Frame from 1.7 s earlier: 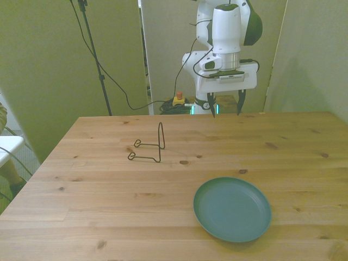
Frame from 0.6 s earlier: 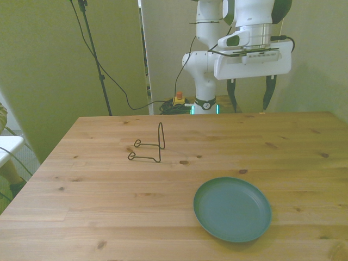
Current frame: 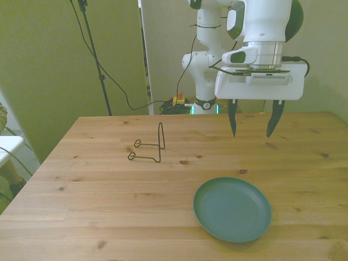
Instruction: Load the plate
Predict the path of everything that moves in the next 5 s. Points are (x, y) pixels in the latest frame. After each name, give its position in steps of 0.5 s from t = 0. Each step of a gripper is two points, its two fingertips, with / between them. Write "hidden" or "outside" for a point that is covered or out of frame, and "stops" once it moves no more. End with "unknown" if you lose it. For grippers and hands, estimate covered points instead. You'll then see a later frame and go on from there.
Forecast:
teal plate: (232, 210) (232, 210) (232, 210) (232, 210) (232, 210) (232, 210) (232, 210) (232, 210) (232, 210) (227, 207) (222, 203)
robot gripper: (234, 136)/(268, 137) (234, 155)/(268, 157) (233, 173)/(268, 178) (235, 184)/(269, 189) (239, 190)/(272, 196) (241, 196)/(274, 201) (241, 200)/(274, 206) (240, 202)/(272, 209) (239, 202)/(271, 209) (242, 203)/(265, 208) (247, 205)/(259, 206)

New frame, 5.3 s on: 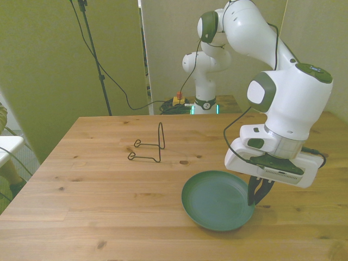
teal plate: (218, 201) (216, 196) (222, 183) (232, 152) (241, 125) (245, 107) (241, 100) (223, 89) (197, 78) (171, 71) (151, 83)
robot gripper: (250, 206)/(255, 205) (251, 199)/(254, 198) (254, 177)/(257, 177) (262, 137)/(265, 136) (264, 104)/(268, 101) (264, 83)/(267, 80) (259, 75)/(262, 72) (239, 63)/(242, 60) (211, 51)/(214, 48) (183, 43)/(186, 41) (163, 54)/(166, 53)

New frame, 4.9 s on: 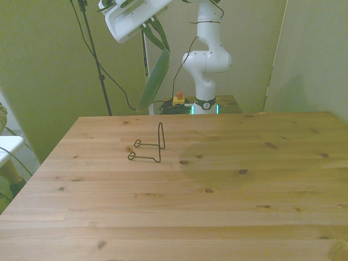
teal plate: (154, 80) (141, 91) (138, 101) (149, 112) (149, 116) (148, 120) (146, 123) (147, 126) (147, 129) (148, 132) (146, 134)
robot gripper: (166, 52)/(169, 51) (152, 62)/(155, 60) (147, 72)/(150, 71) (156, 84)/(159, 82) (157, 89)/(160, 87) (155, 93)/(158, 91) (153, 96)/(156, 95) (153, 100)/(156, 98) (154, 103)/(157, 101) (154, 105)/(157, 103) (155, 108)/(158, 106)

